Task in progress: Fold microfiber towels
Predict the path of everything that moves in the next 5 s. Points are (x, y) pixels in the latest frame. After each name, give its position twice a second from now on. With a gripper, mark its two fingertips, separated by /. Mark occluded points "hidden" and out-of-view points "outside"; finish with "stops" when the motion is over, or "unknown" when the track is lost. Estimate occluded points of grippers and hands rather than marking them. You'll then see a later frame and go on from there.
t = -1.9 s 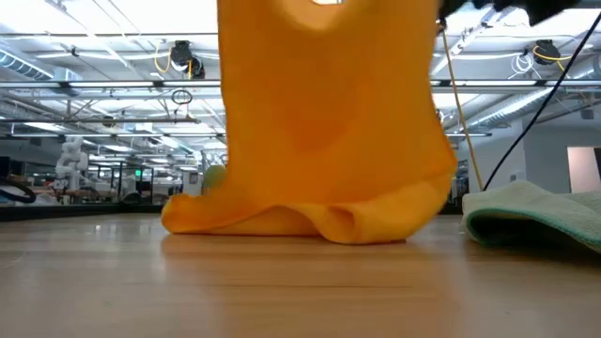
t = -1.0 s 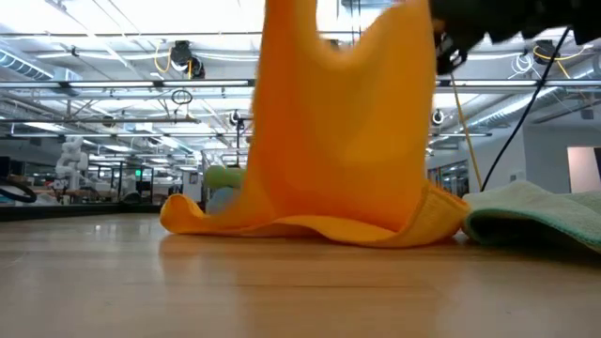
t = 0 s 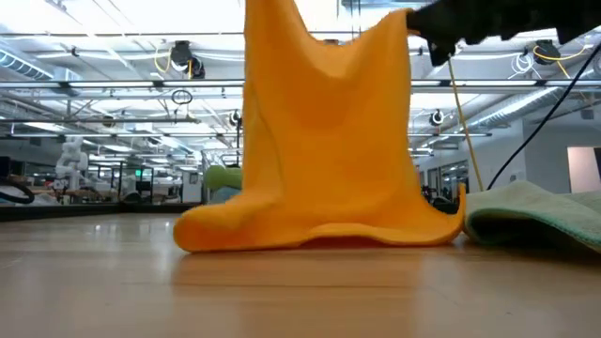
orange microfiber towel: (325, 150) (270, 174) (268, 183) (265, 193) (265, 197) (265, 200) stops
robot's left gripper: outside (205, 66)/(205, 67) (199, 95)/(200, 95) (193, 116)/(193, 116) (193, 123)/(192, 124) (176, 141)/(176, 141) (168, 156)/(168, 156) (171, 153)/(171, 153) (171, 154)/(170, 154) (155, 142)/(155, 142) (144, 135)/(144, 135)
robot's right gripper: (400, 23)/(400, 24) (362, 87)/(362, 88) (363, 104)/(363, 104) (378, 131)/(378, 131) (393, 166)/(387, 169) (439, 165)/(419, 177) (451, 154)/(436, 161) (446, 152)/(427, 156) (438, 219)/(421, 215) (464, 243)/(451, 240) (466, 245)/(453, 242)

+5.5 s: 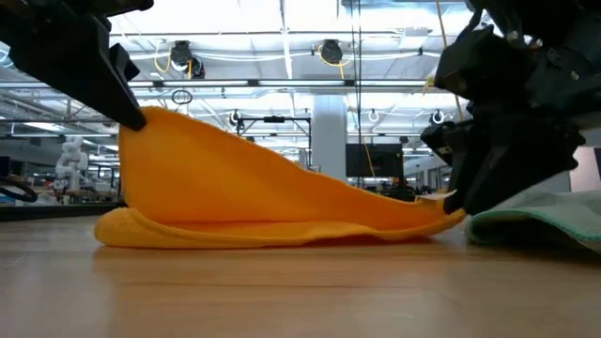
orange microfiber towel: (258, 201) (255, 194) (274, 225) (274, 225) (275, 225) (277, 221) (280, 213) (280, 208) (274, 197) (277, 183) (284, 158)
robot's left gripper: (144, 128)/(142, 126) (155, 103)/(151, 99) (159, 114)/(149, 103) (155, 162)/(137, 161) (139, 213)/(105, 230) (140, 228)/(139, 229) (184, 184)/(183, 183) (197, 171)/(195, 169) (215, 136)/(206, 118) (139, 125)/(62, 116) (106, 163)/(7, 199)
robot's right gripper: (466, 214)/(452, 213) (488, 192)/(474, 193) (465, 136)/(454, 139) (449, 157)/(439, 158) (434, 137)/(425, 140) (372, 131)/(365, 135) (243, 146)/(245, 143) (201, 202)/(212, 193) (212, 203)/(213, 203) (262, 207)/(262, 207) (304, 106)/(304, 106)

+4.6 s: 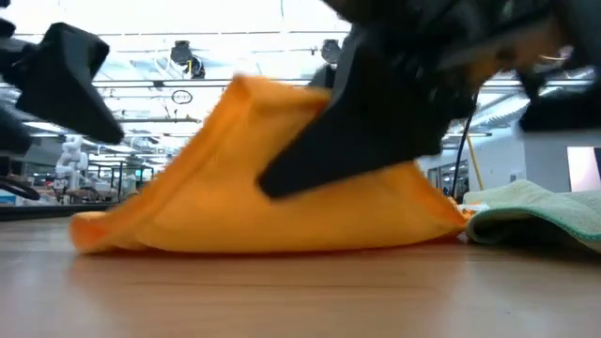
orange microfiber towel: (278, 180) (284, 156) (287, 149) (291, 152) (293, 160) (315, 169) (325, 162) (321, 139) (298, 107) (271, 104) (292, 123)
robot's left gripper: (120, 135)/(29, 139) (115, 167)/(24, 206) (163, 169)/(120, 219) (140, 181)/(134, 187) (118, 172)/(116, 173) (161, 201)/(160, 202) (164, 201)/(163, 201) (181, 61)/(180, 61) outside outside outside
robot's right gripper: (264, 191)/(263, 191) (311, 96)/(311, 96) (300, 85)/(300, 86) (299, 92)/(299, 93) (304, 96)/(303, 97) (348, 77)/(337, 86) (366, 72)/(364, 73) (349, 41)/(348, 42) outside outside outside

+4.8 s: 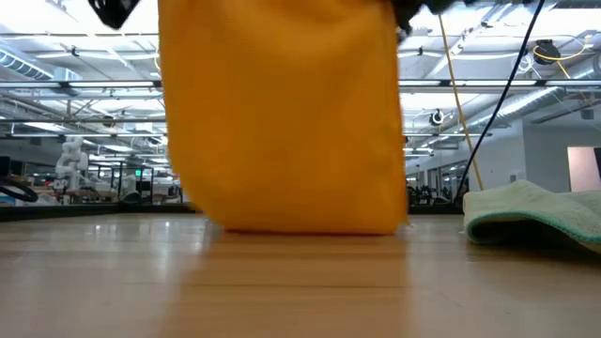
orange microfiber towel: (284, 108) (305, 146) (299, 190) (299, 199) (300, 223) (300, 223) (300, 223) (300, 223) (298, 223) (287, 220) (282, 224)
robot's left gripper: outside (218, 5)/(217, 3) (219, 120)/(220, 119) (225, 141)/(225, 141) (230, 137)/(237, 130) (230, 112)/(232, 102) (222, 150)/(203, 161) (213, 211)/(191, 242) (202, 247)/(197, 253) (189, 230)/(187, 232) (192, 226)/(183, 238)
robot's right gripper: outside (377, 67)/(377, 68) (352, 149)/(352, 149) (356, 180)/(356, 180) (358, 180)/(359, 183) (380, 133)/(373, 138) (455, 137)/(416, 145) (452, 224)/(409, 205) (434, 227)/(414, 218) (435, 175)/(413, 169) (449, 240)/(413, 222)

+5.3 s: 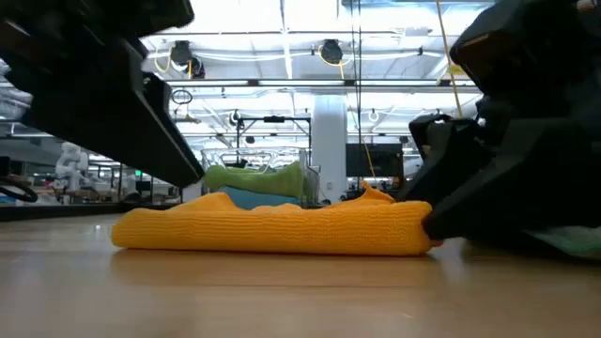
orange microfiber towel: (280, 224) (275, 211) (271, 198) (270, 187) (276, 189) (272, 193) (264, 202) (259, 202) (267, 209) (273, 210) (273, 211)
robot's left gripper: (200, 178)/(190, 182) (198, 154)/(184, 161) (181, 236)/(167, 259) (194, 123)/(193, 122) (212, 172)/(212, 172) (211, 152)/(210, 151) (201, 203)/(201, 203) (188, 174)/(187, 174) (209, 198)/(209, 199) (220, 189)/(223, 193) (250, 165)/(252, 167)
robot's right gripper: (422, 232)/(395, 218) (400, 262)/(386, 254) (391, 257)/(388, 255) (381, 185)/(378, 186) (361, 191)/(358, 192) (377, 164)/(374, 167) (346, 187)/(345, 189) (355, 153)/(354, 157) (338, 196)/(338, 198) (342, 184)/(344, 190) (323, 132)/(321, 138)

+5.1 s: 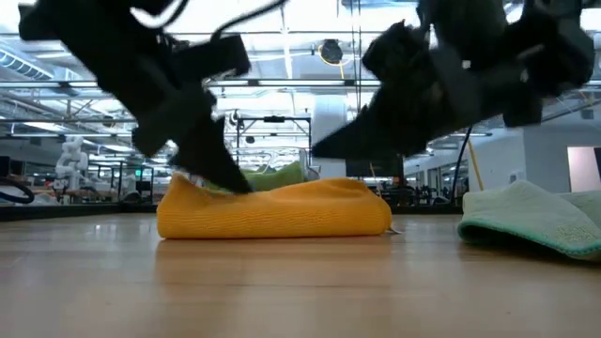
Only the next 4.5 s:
orange microfiber towel: (273, 211) (273, 213) (273, 214) (276, 206) (284, 187) (291, 167) (279, 132) (283, 123) (280, 132) (274, 145)
robot's left gripper: (246, 188)/(247, 191) (243, 198)/(244, 200) (216, 172)/(204, 189) (227, 227)/(220, 245) (229, 233)/(229, 235) (255, 135)/(254, 135) (267, 94)/(267, 94) (268, 88)/(269, 89) (269, 111)/(269, 111) (253, 132)/(253, 133)
robot's right gripper: (316, 150)/(314, 153) (311, 211)/(311, 211) (310, 144)/(310, 144) (321, 145)/(321, 145) (335, 165)/(335, 165) (341, 100)/(341, 100) (366, 85)/(366, 85) (361, 100)/(361, 100) (319, 126)/(323, 127) (292, 140)/(296, 140)

